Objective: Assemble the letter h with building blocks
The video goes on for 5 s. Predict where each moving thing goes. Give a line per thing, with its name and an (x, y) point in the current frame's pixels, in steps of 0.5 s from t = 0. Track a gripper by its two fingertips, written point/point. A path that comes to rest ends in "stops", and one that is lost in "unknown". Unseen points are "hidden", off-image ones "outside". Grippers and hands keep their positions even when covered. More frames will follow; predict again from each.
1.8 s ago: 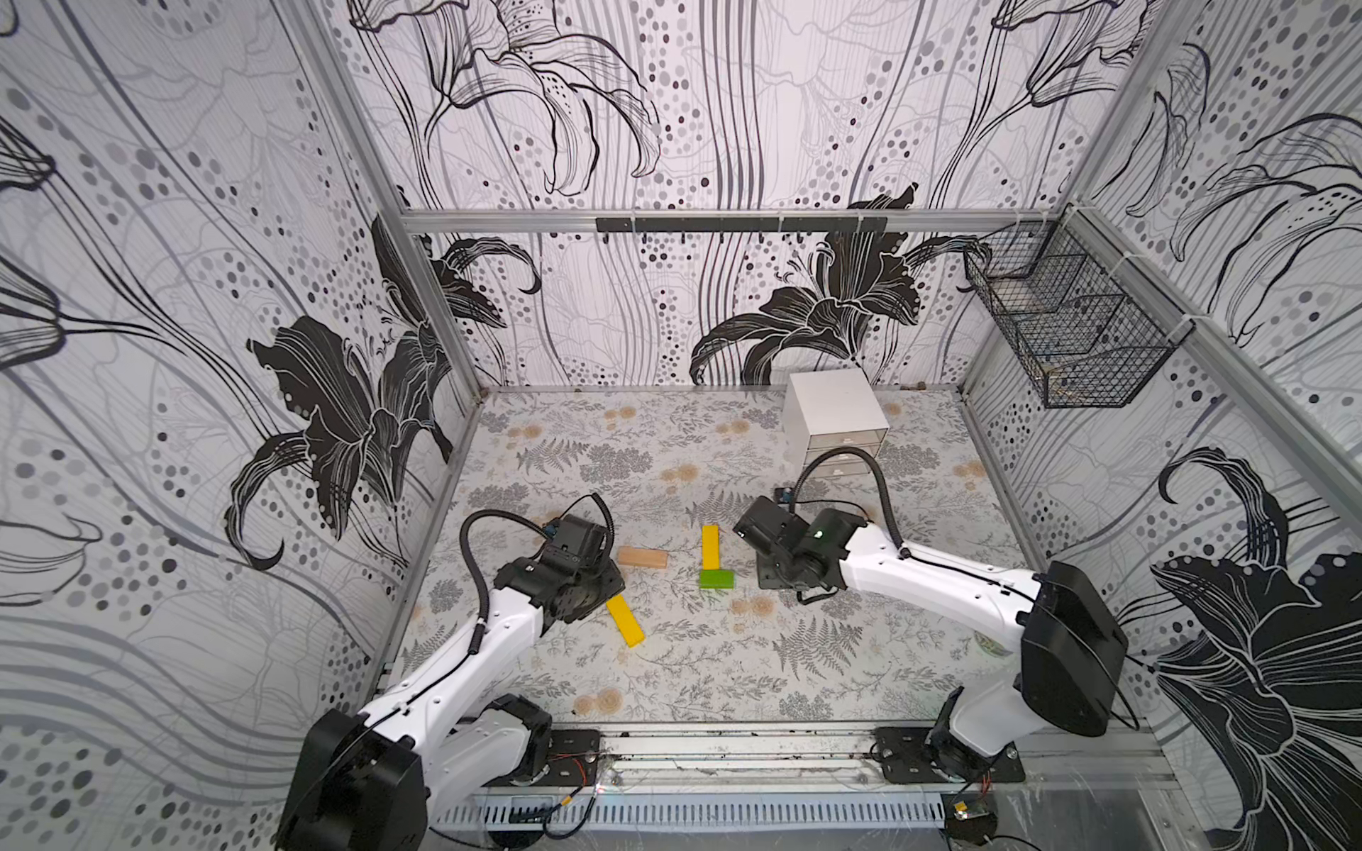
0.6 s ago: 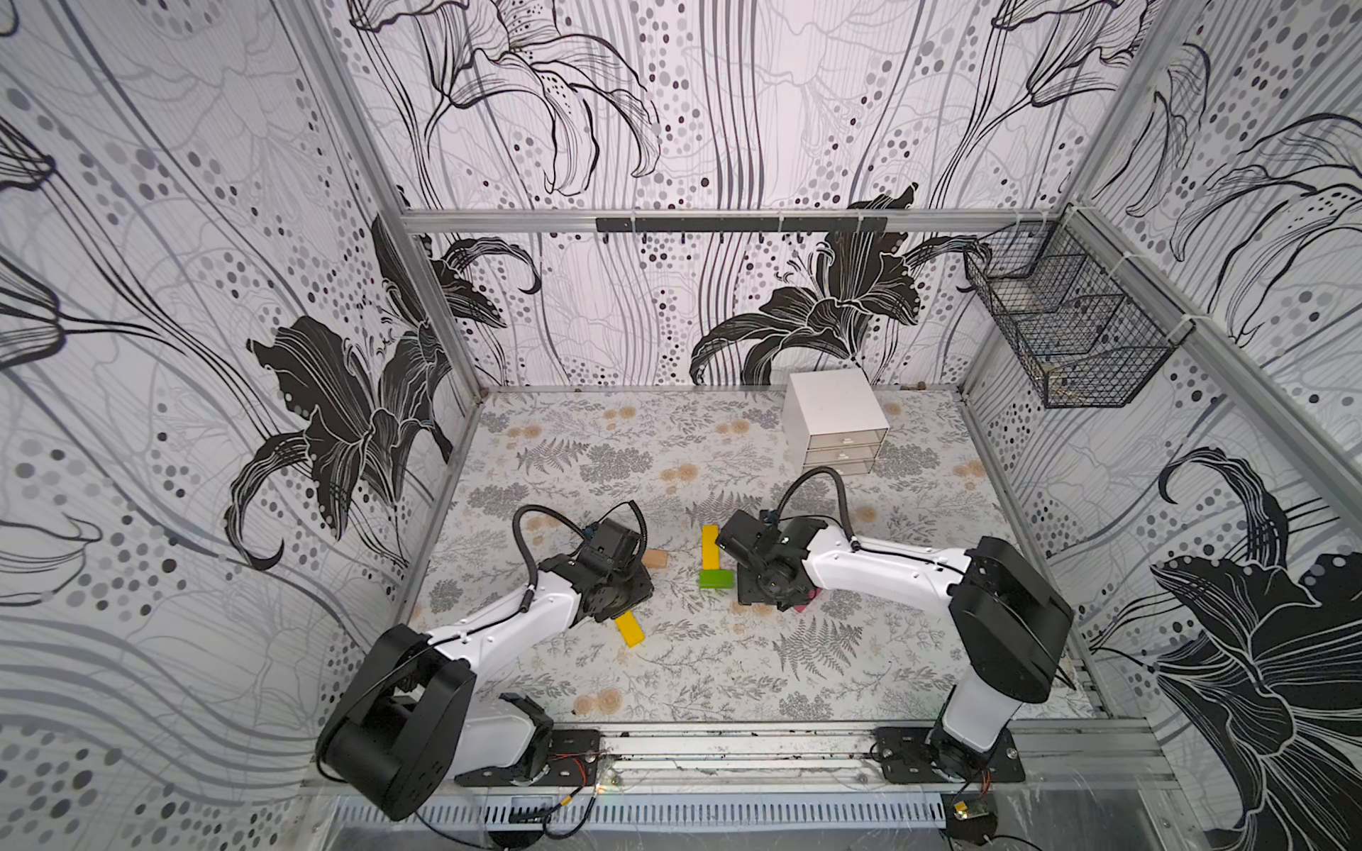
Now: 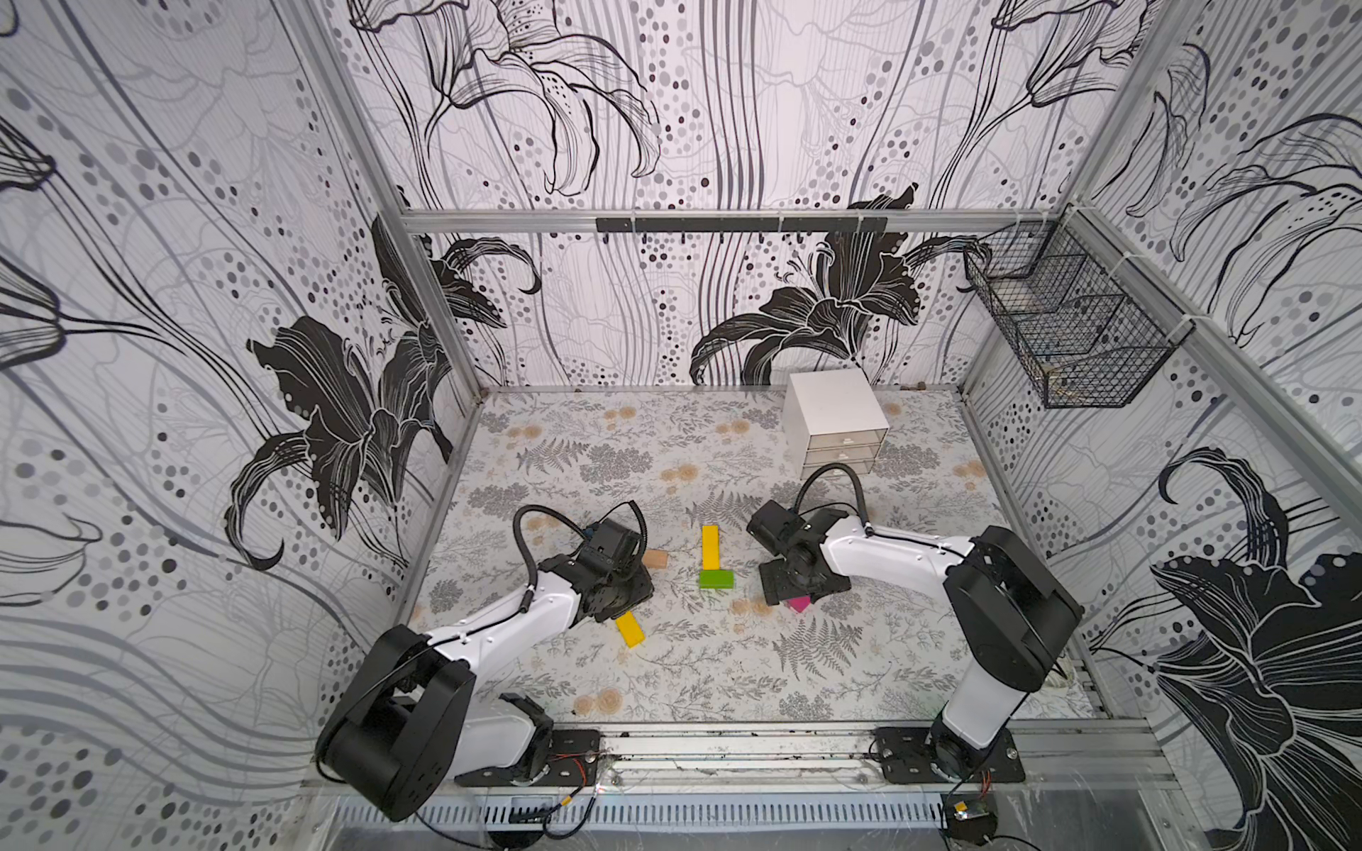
magenta block: (798, 600) (796, 601) hidden hidden hidden hidden (756, 582) stops
robot's left gripper: (632, 594)/(647, 585) (633, 595)/(648, 586) (633, 595)/(648, 587) (633, 596)/(648, 588) (634, 596)/(648, 587) (634, 597)/(649, 588) (646, 595)/(650, 593) (672, 582)/(673, 582) (691, 585)/(691, 585) stops
robot's right gripper: (776, 593)/(825, 584) (771, 593)/(812, 586) (776, 607)/(814, 600) (781, 605)/(812, 601) (740, 580)/(772, 579) (741, 578)/(773, 577) (743, 568)/(779, 568) (796, 588)/(817, 589) (791, 613)/(806, 613) (779, 614)/(792, 615) (764, 610)/(777, 610)

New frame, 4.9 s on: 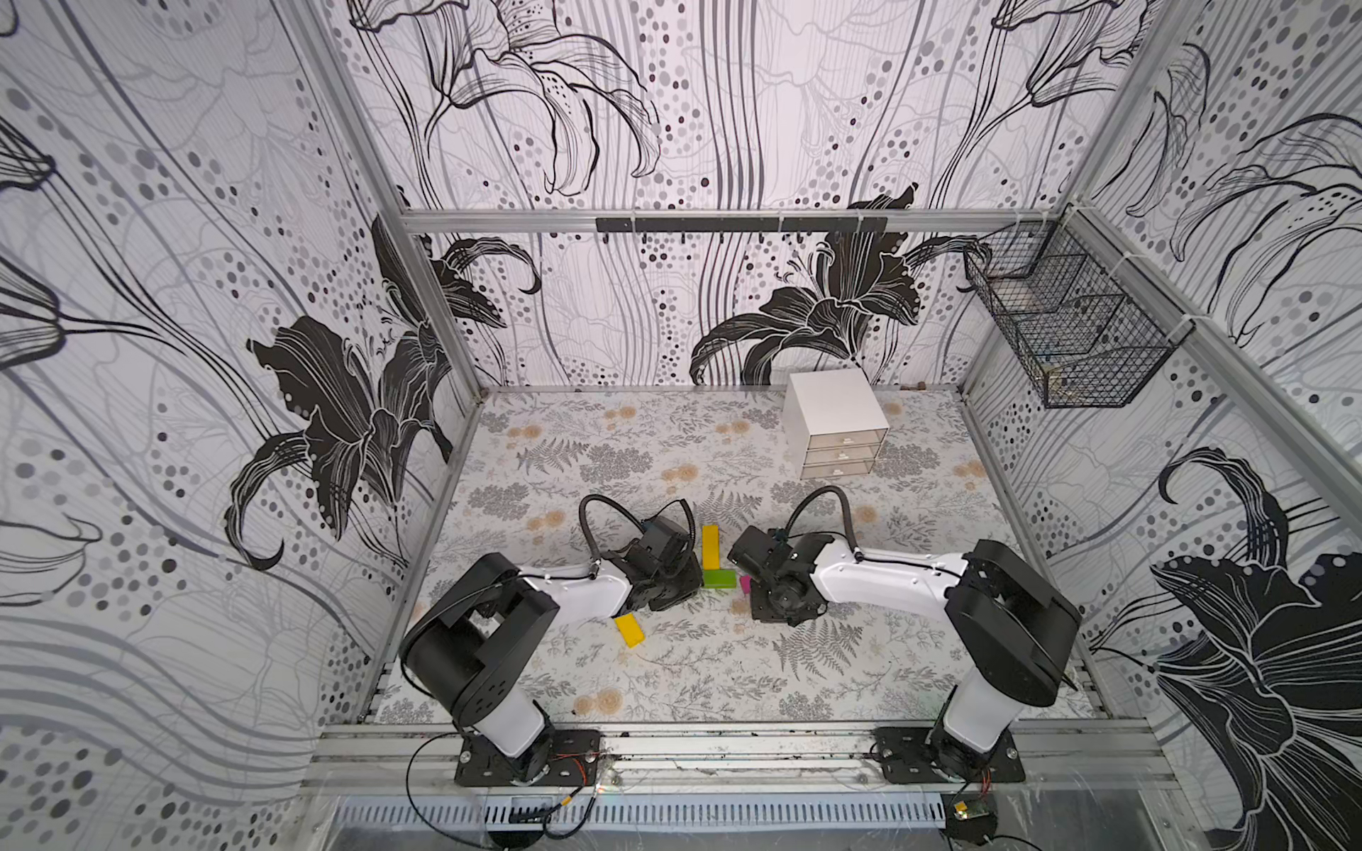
robot's right gripper: (767, 612)/(780, 612) (749, 598)/(761, 598) (746, 594)/(758, 593) (780, 586)/(795, 587) (784, 587)/(797, 587) (780, 582)/(791, 582) (778, 581)/(788, 580) (775, 579)/(784, 579) (771, 580)/(780, 579) (772, 575)/(793, 573) (771, 564)/(793, 563)

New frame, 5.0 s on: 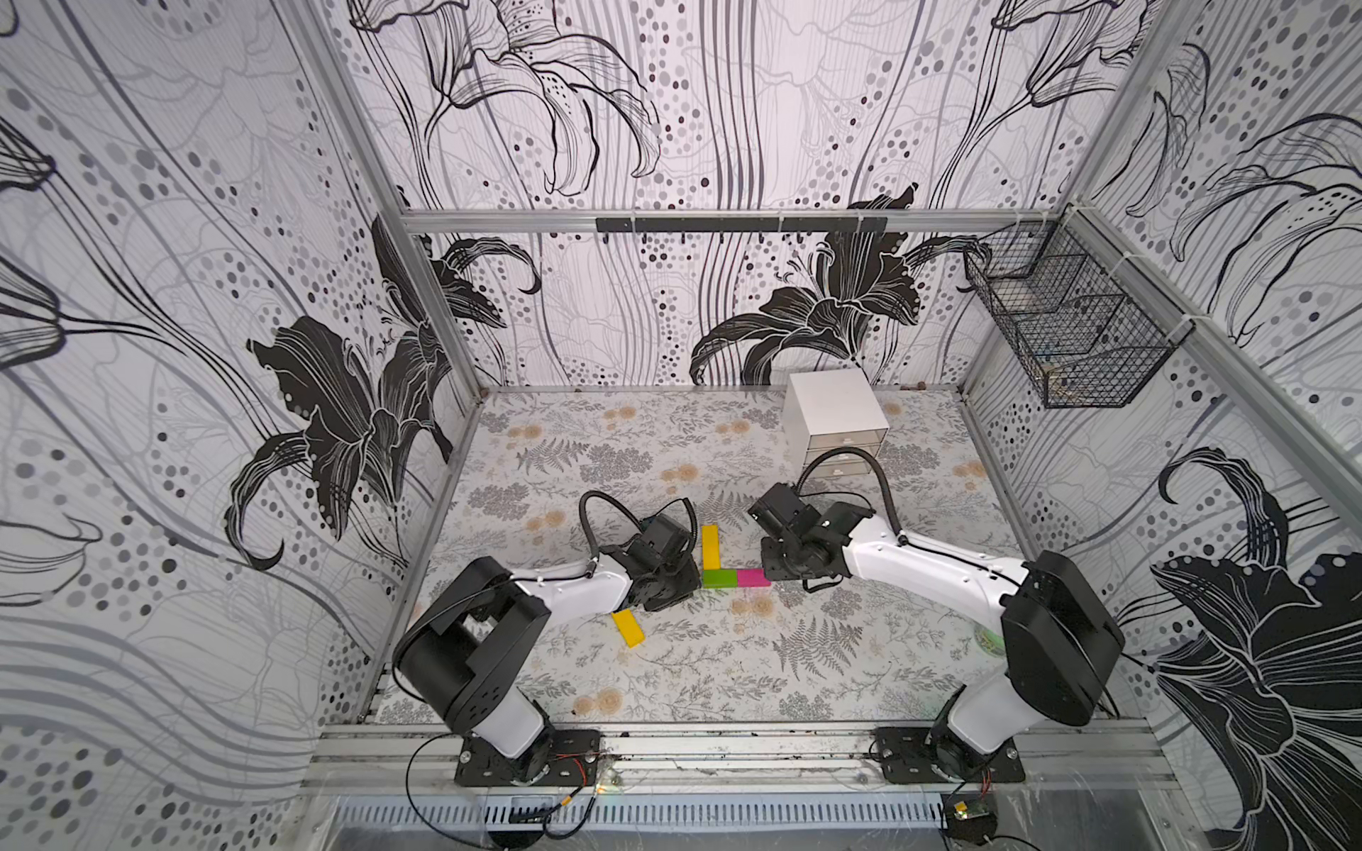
robot's left gripper: (689, 584)/(691, 583) (574, 551)/(593, 534) (537, 588)/(553, 570) (543, 591)/(556, 575) (541, 590)/(554, 575) (555, 585)/(568, 571) (588, 588)/(600, 576) (596, 586)/(607, 575) (594, 602)/(604, 590) stops
robot's right gripper: (769, 565)/(791, 563) (665, 577)/(708, 562) (614, 614)/(650, 597) (617, 629)/(638, 617) (625, 630)/(640, 622) (685, 606)/(702, 601) (763, 613)/(781, 612) (761, 617)/(779, 617) (709, 630)/(725, 630) (698, 637)/(728, 636) (710, 646)/(727, 646)

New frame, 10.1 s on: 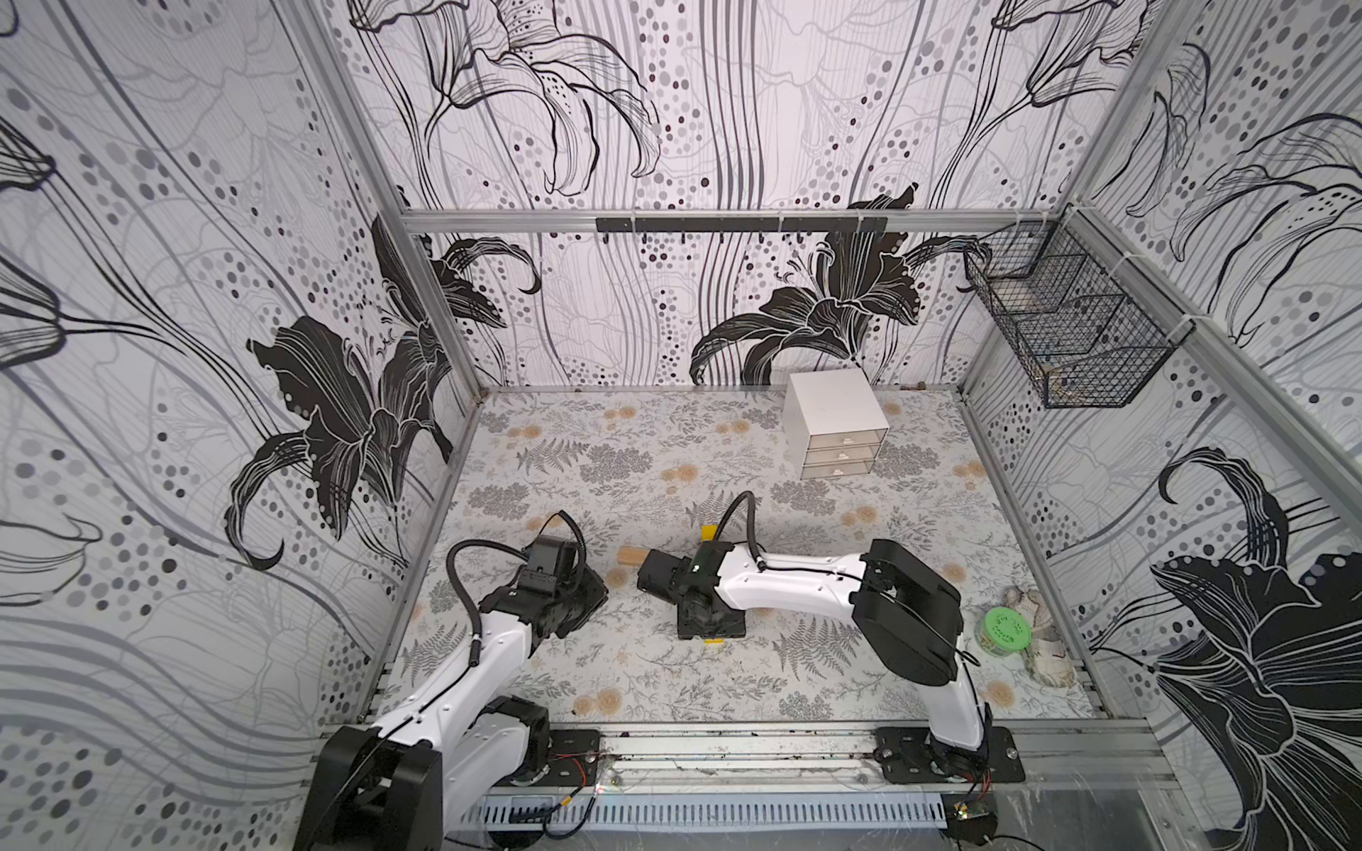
robot's right gripper: (695, 628)/(729, 627) (697, 628)/(725, 627) (704, 625)/(725, 625) (707, 625)/(723, 625) (705, 624)/(722, 624) (701, 624)/(727, 624) (692, 618)/(733, 614) (647, 558)/(684, 534) (618, 564)/(647, 533) (627, 575)/(652, 547) (631, 569)/(647, 552)

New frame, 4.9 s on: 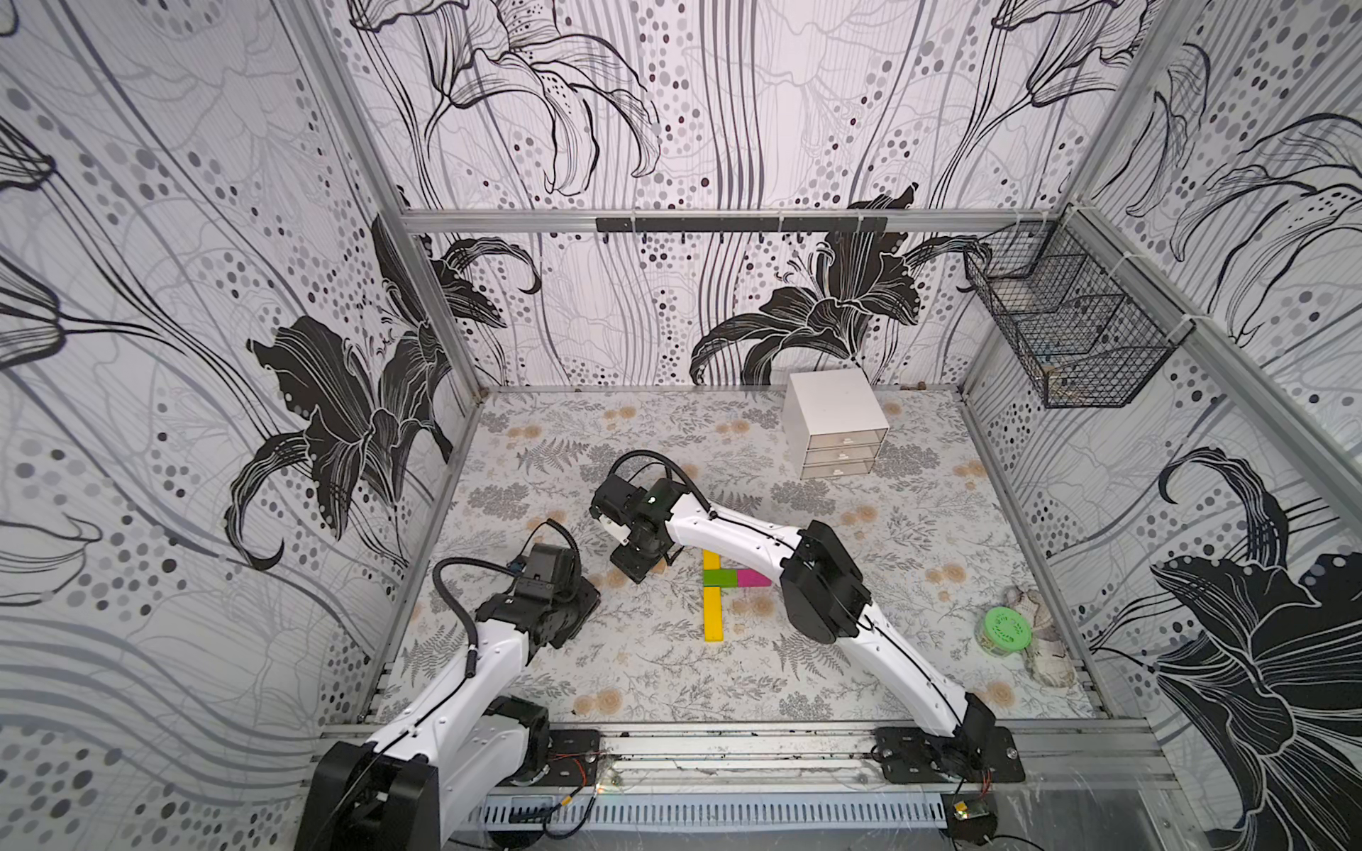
natural wooden block: (645, 560) (647, 560) (655, 553) hidden hidden (783, 634) (770, 634) (770, 633) hidden hidden (768, 621)
robot's left gripper: (582, 609)/(592, 596) (583, 608)/(592, 595) (583, 608)/(592, 596) (606, 604)/(612, 598) (644, 609)/(646, 607) stops
robot's right gripper: (629, 572)/(648, 550) (635, 564)/(646, 554) (638, 549)/(650, 540) (710, 538)/(727, 533) (795, 612)/(812, 610) (763, 632)/(780, 630) (751, 630)/(777, 629) (762, 641)/(782, 641) (757, 644)/(781, 643) (761, 639)/(777, 638) (755, 634)/(771, 633)

